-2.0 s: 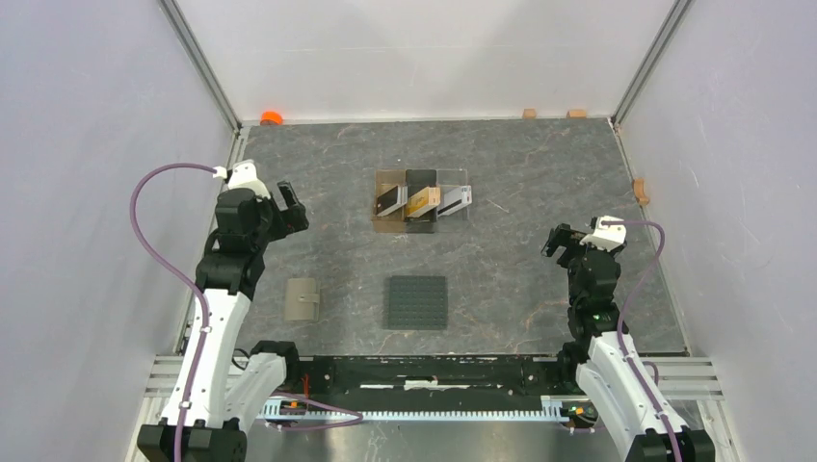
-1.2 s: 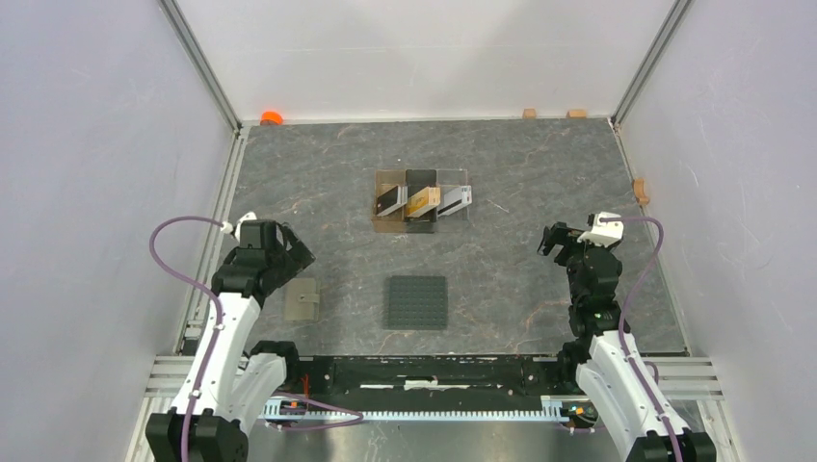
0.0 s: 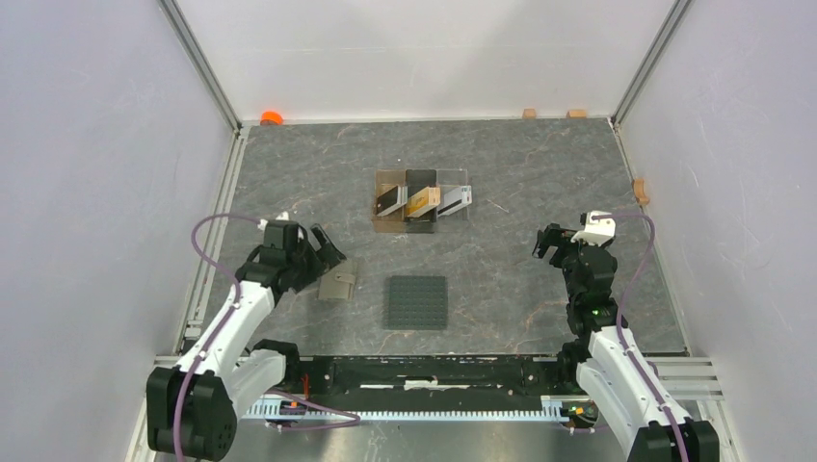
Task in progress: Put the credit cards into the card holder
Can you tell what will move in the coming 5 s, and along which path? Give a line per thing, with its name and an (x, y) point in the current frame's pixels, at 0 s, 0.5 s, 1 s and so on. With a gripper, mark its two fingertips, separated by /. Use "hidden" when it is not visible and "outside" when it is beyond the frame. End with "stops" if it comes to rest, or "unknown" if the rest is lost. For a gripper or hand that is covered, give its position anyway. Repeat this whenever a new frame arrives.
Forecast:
beige card holder with blue sleeves: (337, 278) (337, 278) (344, 275) (355, 269) (394, 243) (428, 254) (431, 255) (428, 266) (425, 266) (424, 276) (421, 283)
robot's left gripper: (317, 276)/(343, 258) (314, 277)/(342, 265) (329, 280)/(339, 276) (342, 267)/(342, 267) (377, 241)/(377, 241) (412, 250)/(412, 250) (409, 243)/(422, 260) (424, 258)/(425, 259) (423, 259)/(423, 259) (423, 272)/(423, 272) (423, 277)/(423, 277)
robot's right gripper: (541, 230)/(576, 235) (540, 230)/(575, 235) (538, 231)/(574, 235) (519, 232)/(552, 229) (462, 247)/(479, 231) (439, 255)/(446, 237) (440, 246)/(440, 246) (436, 259)/(436, 258) (441, 252)/(453, 226) (437, 288)/(438, 267) (429, 303)/(428, 282)

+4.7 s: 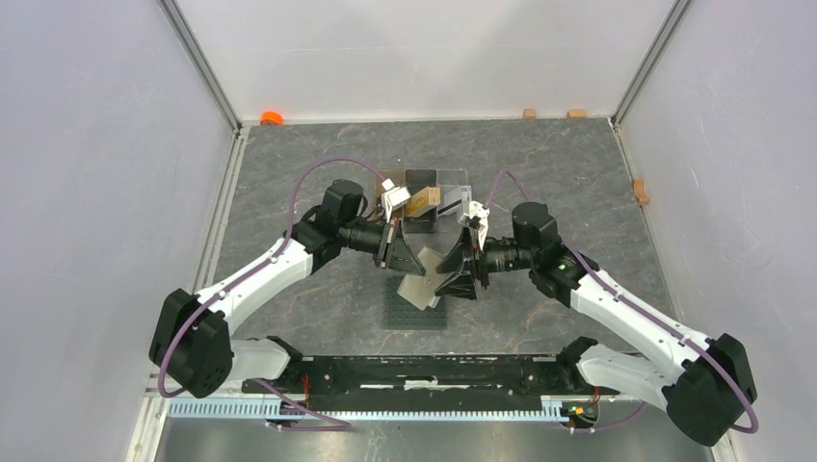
beige card holder with blue sleeves: (424, 278) (419, 287) (413, 278) (407, 258) (399, 253) (384, 265) (373, 276) (377, 275) (382, 271) (388, 265) (393, 262)
robot's left gripper: (425, 272)/(425, 272) (421, 283)/(421, 283) (413, 259)/(413, 259) (404, 250)/(404, 250) (401, 247)/(401, 247) (364, 261)/(365, 261) (333, 268)/(363, 261) (352, 278)/(383, 276) (340, 278)/(372, 278) (338, 266)/(370, 265) (354, 247)/(379, 248)
robot's right gripper: (434, 292)/(435, 272) (424, 306)/(423, 292) (417, 331)/(417, 331) (415, 287)/(430, 263) (419, 258)/(423, 256) (398, 269)/(398, 269) (394, 281)/(394, 281) (397, 280)/(397, 280) (398, 278)/(398, 278) (401, 280)/(401, 280) (406, 284)/(406, 284)

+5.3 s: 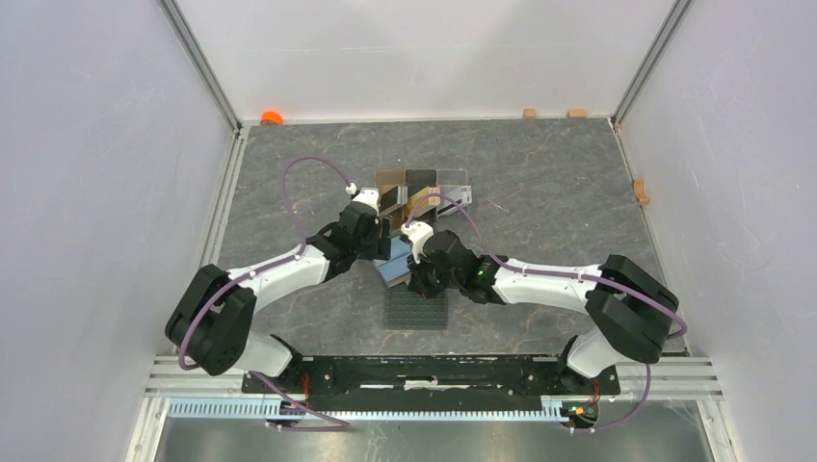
beige card holder with blue sleeves: (394, 262) (399, 257) (406, 253) (408, 258) (408, 262) stops
robot's left gripper: (363, 242)/(388, 245) (377, 243)/(384, 244) (386, 247)/(386, 247) (388, 263)/(388, 263) (388, 267)/(388, 267) (389, 269)/(389, 269) (385, 271)/(391, 269) (374, 261)/(399, 254) (384, 264)/(406, 257) (392, 261)/(394, 261) (393, 260)/(393, 260)
robot's right gripper: (410, 286)/(410, 286) (420, 276)/(420, 276) (438, 252)/(438, 252) (452, 247)/(452, 247) (445, 239)/(464, 231) (402, 256)/(411, 251) (400, 261)/(410, 257) (406, 269)/(419, 262) (403, 270)/(417, 262) (413, 259)/(432, 248) (444, 187)/(472, 178)

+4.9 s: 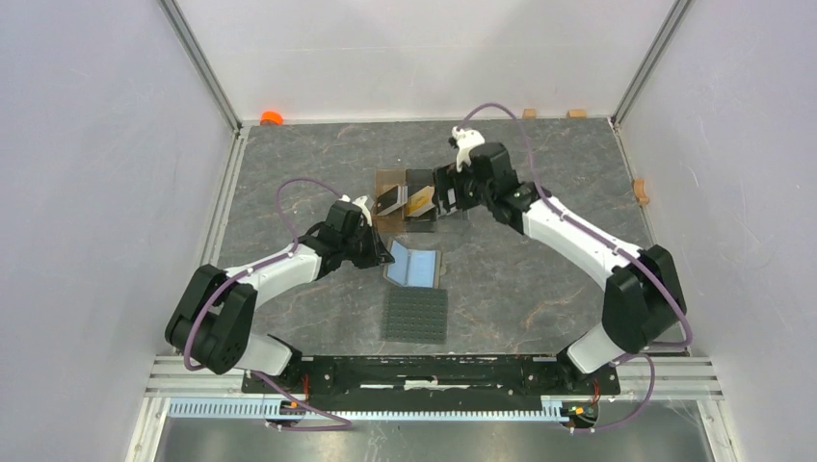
robot's right gripper: (436, 199)/(464, 188) (450, 194)/(476, 187) (453, 200)/(478, 195) (458, 200)/(483, 195) (462, 197)/(486, 192) (469, 194)/(483, 192) (469, 193)/(478, 191) (468, 190)/(471, 190) (460, 203)/(475, 200) (453, 210)/(471, 205) (464, 206)/(482, 203)

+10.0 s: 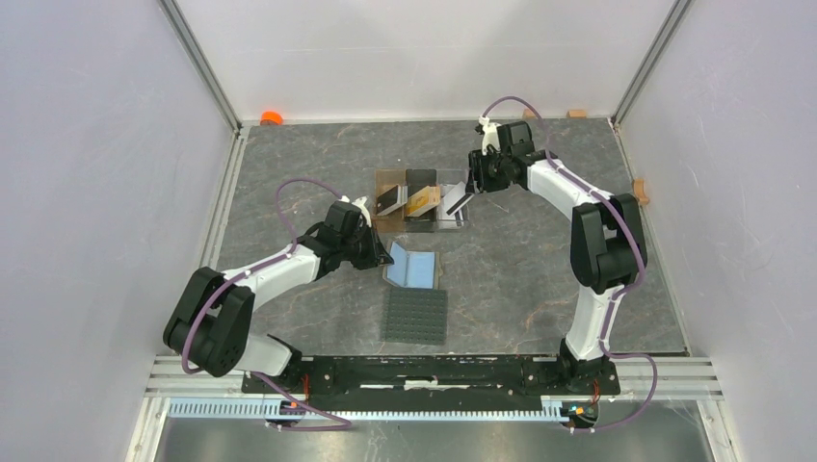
silver credit card with black stripe: (458, 198) (455, 194) (456, 188) (457, 184) (460, 181) (461, 183) (447, 218) (440, 242) (430, 257) (428, 252) (431, 243)
robot's left gripper: (392, 261)/(392, 261) (392, 261)/(392, 261) (392, 262)/(392, 262) (392, 262)/(392, 262) (392, 262)/(392, 262) (392, 262)/(392, 262) (378, 267)/(397, 263) (386, 240)/(405, 244) (416, 260)/(424, 265) (428, 264)/(428, 264) (419, 255)/(429, 258)
robot's right gripper: (468, 189)/(481, 187) (464, 200)/(474, 198) (468, 192)/(472, 191) (468, 186)/(468, 186) (467, 183)/(467, 183) (469, 185)/(469, 185) (454, 221)/(454, 221) (449, 244)/(449, 244) (441, 258)/(441, 258) (435, 262)/(436, 251) (433, 243)/(433, 243)

